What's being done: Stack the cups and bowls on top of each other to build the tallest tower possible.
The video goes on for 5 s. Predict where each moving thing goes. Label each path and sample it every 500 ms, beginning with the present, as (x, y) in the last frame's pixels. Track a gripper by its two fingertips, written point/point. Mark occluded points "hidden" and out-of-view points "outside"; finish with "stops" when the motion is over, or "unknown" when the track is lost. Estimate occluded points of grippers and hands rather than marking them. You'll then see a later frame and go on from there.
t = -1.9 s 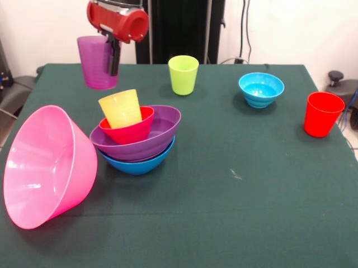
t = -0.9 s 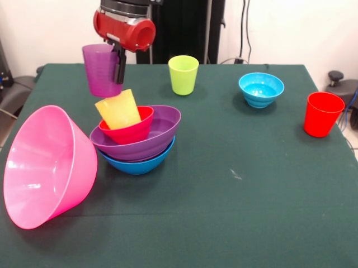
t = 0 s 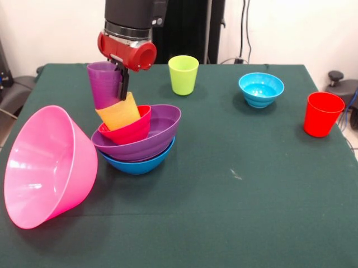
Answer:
translucent purple cup: (107, 87) (109, 88) (109, 92) (112, 97) (119, 100) (123, 98) (130, 91) (132, 89) (128, 86) (125, 85) (121, 85)
gripper: (119, 98)/(119, 98) (120, 99)/(120, 99) (121, 103)/(121, 103) (125, 106)/(125, 106) (135, 109)/(135, 109) (138, 107)/(138, 107) (145, 101)/(145, 101) (148, 99)/(148, 99) (142, 95)/(142, 95) (138, 94)/(138, 94) (137, 95)/(137, 95)

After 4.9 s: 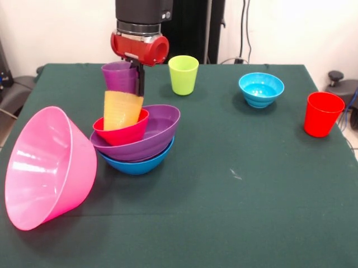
translucent purple cup: (122, 85) (117, 88) (109, 88) (93, 75) (90, 71) (80, 70) (75, 74) (78, 81) (78, 85) (71, 88) (68, 96)
yellow cup: (122, 113) (119, 118) (117, 124) (116, 128) stops
small red bowl: (121, 128) (126, 130) (129, 131) stops
wide purple bowl: (136, 132) (141, 129) (145, 126) stops
large pink bowl: (50, 168) (61, 177) (69, 187) (65, 198) stops
gripper: (137, 95)/(137, 95) (134, 102)/(134, 102) (123, 101)/(123, 101) (107, 86)/(107, 86) (105, 80)/(105, 80) (93, 80)/(93, 80) (84, 84)/(84, 84) (93, 93)/(93, 93) (92, 95)/(92, 95) (85, 97)/(85, 97) (78, 106)/(78, 106)

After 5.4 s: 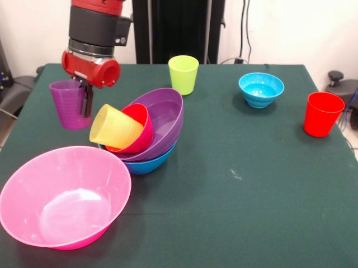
translucent purple cup: (71, 104) (81, 106) (84, 102) (74, 94) (73, 93) (76, 95) (84, 100) (96, 108) (113, 110) (132, 104) (150, 93)
yellow cup: (116, 128) (122, 128) (119, 129) (116, 127) (116, 125) (116, 126) (116, 126) (116, 130) (119, 129) (126, 128) (130, 127)
gripper: (82, 114)/(82, 114) (96, 117)/(96, 117) (98, 114)/(98, 114) (89, 105)/(89, 105) (87, 103)/(87, 103) (90, 105)/(90, 105) (98, 109)/(98, 109) (110, 115)/(110, 115) (126, 117)/(126, 117) (149, 110)/(149, 110) (168, 99)/(168, 99)

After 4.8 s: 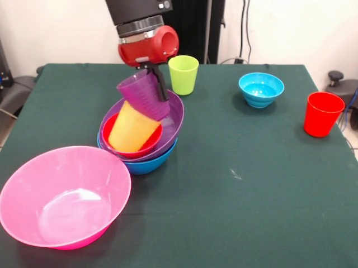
translucent purple cup: (144, 95) (159, 90) (159, 88) (155, 95) stops
yellow cup: (132, 128) (126, 125) (126, 124) (124, 125) stops
small red bowl: (132, 135) (125, 135) stops
gripper: (162, 102)/(162, 102) (177, 94)/(177, 94) (178, 93)/(178, 93) (180, 90)/(163, 90) (168, 88)/(152, 86) (163, 79)/(146, 77) (162, 51)/(145, 51) (181, 42)/(161, 43) (240, 45)/(218, 45) (258, 53)/(237, 53) (249, 66)/(231, 63)

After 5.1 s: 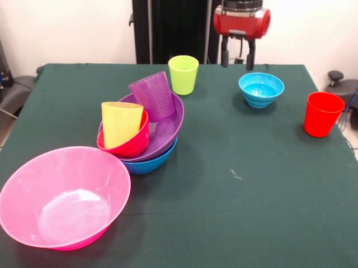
gripper: (248, 69)/(229, 66) (248, 83)/(231, 79) (249, 87)/(234, 82) (247, 92)/(232, 86) (242, 99)/(228, 93) (240, 102)/(226, 96) (244, 99)/(229, 94) (247, 98)/(231, 93) (253, 99)/(237, 94) (264, 96)/(247, 92) (271, 91)/(254, 88)

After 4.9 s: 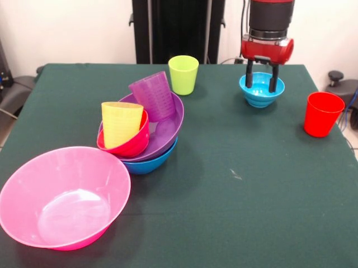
small light blue bowl: (262, 89) (262, 89) (262, 89) (262, 89) (262, 89) (262, 89) (257, 88) (251, 84) (249, 83) (254, 85) (257, 85)
gripper: (270, 92)/(253, 88) (272, 90)/(255, 86) (266, 87)/(249, 84) (257, 81)/(241, 78) (254, 79)/(239, 75) (246, 79)/(232, 75) (243, 79)/(229, 75) (243, 79)/(229, 74) (242, 80)/(228, 75) (239, 81)/(224, 76) (238, 81)/(223, 76)

